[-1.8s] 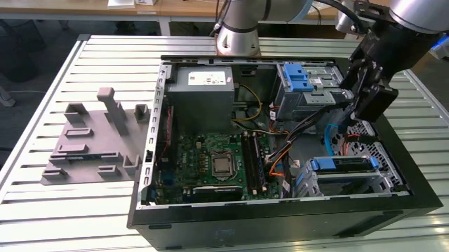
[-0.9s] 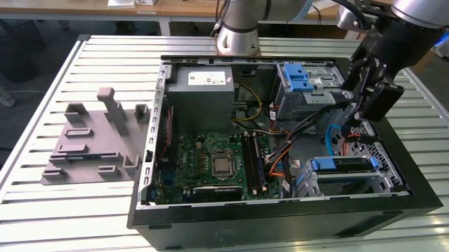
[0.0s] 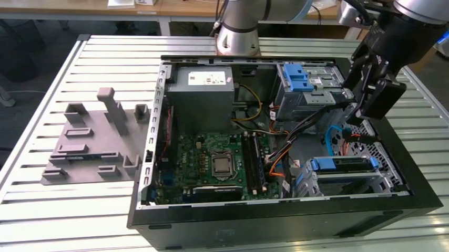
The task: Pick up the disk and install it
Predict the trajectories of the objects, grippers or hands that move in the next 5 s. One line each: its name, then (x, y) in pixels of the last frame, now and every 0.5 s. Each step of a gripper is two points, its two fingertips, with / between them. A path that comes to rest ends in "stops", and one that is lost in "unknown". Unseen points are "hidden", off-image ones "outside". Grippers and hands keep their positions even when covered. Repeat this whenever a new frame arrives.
gripper: (347, 89)/(351, 122) (347, 89)/(352, 121) (346, 93)/(350, 120) (345, 98)/(349, 118) stops

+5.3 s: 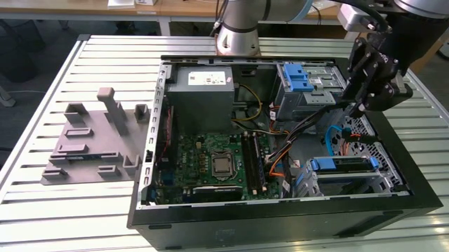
gripper: (347, 99)/(354, 115) (346, 99)/(355, 116) (348, 102)/(356, 118) (348, 101)/(357, 117) (350, 99)/(359, 115) (351, 98)/(360, 114) (352, 98)/(361, 114) (353, 100)/(363, 116) (356, 104)/(366, 122) (358, 108)/(369, 126) (360, 107)/(370, 125)

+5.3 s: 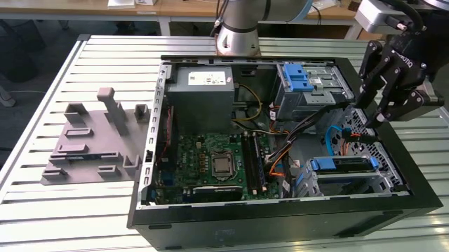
gripper: (360, 108)/(371, 126) (361, 111)/(372, 130) (361, 114)/(372, 132) (361, 114)/(372, 133) (361, 116)/(370, 134) (362, 118)/(371, 136) (362, 120)/(372, 139) (362, 123)/(371, 141) (361, 125)/(370, 144) (362, 130)/(368, 142) (363, 134)/(366, 140)

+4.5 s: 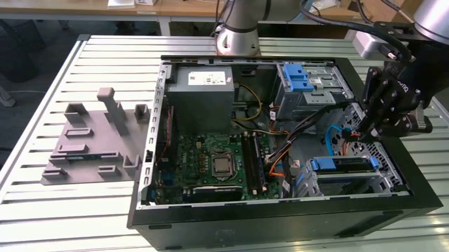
gripper: (362, 130)/(368, 142) (363, 134)/(366, 140) (365, 137)/(368, 143) (366, 136)/(370, 145) (369, 138)/(374, 147) (366, 139)/(371, 149) stops

